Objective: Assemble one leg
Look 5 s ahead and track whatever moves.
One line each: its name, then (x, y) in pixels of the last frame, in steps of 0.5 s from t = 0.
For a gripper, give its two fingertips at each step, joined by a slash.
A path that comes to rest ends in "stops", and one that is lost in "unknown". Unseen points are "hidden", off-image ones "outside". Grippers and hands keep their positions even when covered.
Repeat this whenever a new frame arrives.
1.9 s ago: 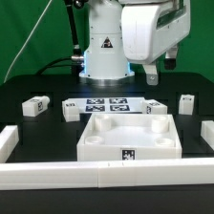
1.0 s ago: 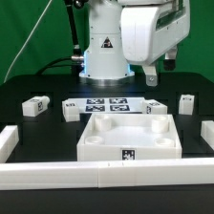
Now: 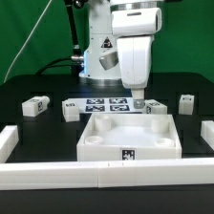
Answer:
white square tabletop: (130, 138) (130, 138) (130, 138) (128, 139) (126, 139) (131, 140) (139, 141) (159, 143) (163, 143) (166, 144) (169, 144)
gripper: (139, 107)/(141, 98) (138, 120)/(140, 109) (132, 131)/(134, 119) (133, 127)/(133, 123) (133, 125)/(133, 124) (130, 125)/(130, 124) (132, 128)/(131, 127) (152, 130)/(151, 129) (160, 130)/(159, 129) (161, 134)/(157, 126) (162, 136)/(156, 124)

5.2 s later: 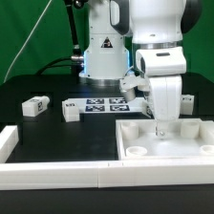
gripper: (162, 134)/(157, 123) (159, 99)/(159, 92) (153, 99)/(161, 93) (148, 101)/(172, 96) (149, 101)/(179, 97) (160, 98)/(189, 98) (162, 98)/(191, 98) (164, 96)/(194, 96) (169, 96)/(199, 97) (176, 103)/(205, 104) (173, 103)/(201, 104)

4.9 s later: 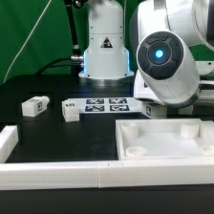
white table leg with tags: (186, 105) (186, 105) (184, 105) (183, 79) (183, 72) (179, 83) (182, 84) (193, 82) (202, 83) (210, 90) (210, 93)
gripper: (174, 103)/(202, 104) (178, 103)/(195, 104) (180, 103)/(193, 104) (178, 76)/(191, 75) (178, 68)/(192, 68) (172, 79)/(187, 78) (175, 78)/(191, 76) (192, 72)/(207, 71) (193, 72)/(208, 71) (206, 79)/outside (207, 81)/outside

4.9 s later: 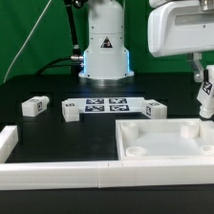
white table leg with tags: (210, 91) (211, 104) (212, 114) (212, 118) (212, 119) (212, 120) (212, 120) (212, 120) (212, 120) (212, 124) (212, 127)
gripper: (206, 80)/outside (211, 91)/outside (209, 102)/outside (210, 106)/outside (211, 107)/outside (212, 108)/outside (209, 109)/outside (211, 108)/outside (211, 108)/outside (208, 109)/outside (206, 116)/outside

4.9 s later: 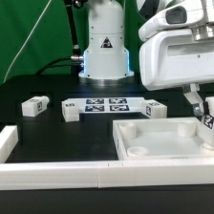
white table leg with tags: (212, 126) (211, 130) stops
gripper: (207, 114)/outside (207, 120)/outside (198, 121)/outside (197, 120)/outside (199, 114)/outside (191, 118)/outside (196, 118)/outside (206, 116)/outside (205, 115)/outside (208, 113)/outside (204, 111)/outside

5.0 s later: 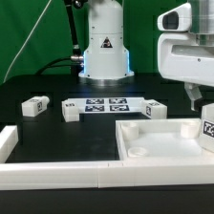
gripper: (204, 111)/outside (201, 114)/outside (200, 120)/outside (202, 122)/outside (208, 120)/outside (204, 118)/outside (208, 117)/outside (210, 116)/outside (196, 115)/outside (195, 119)/outside (198, 122)/outside

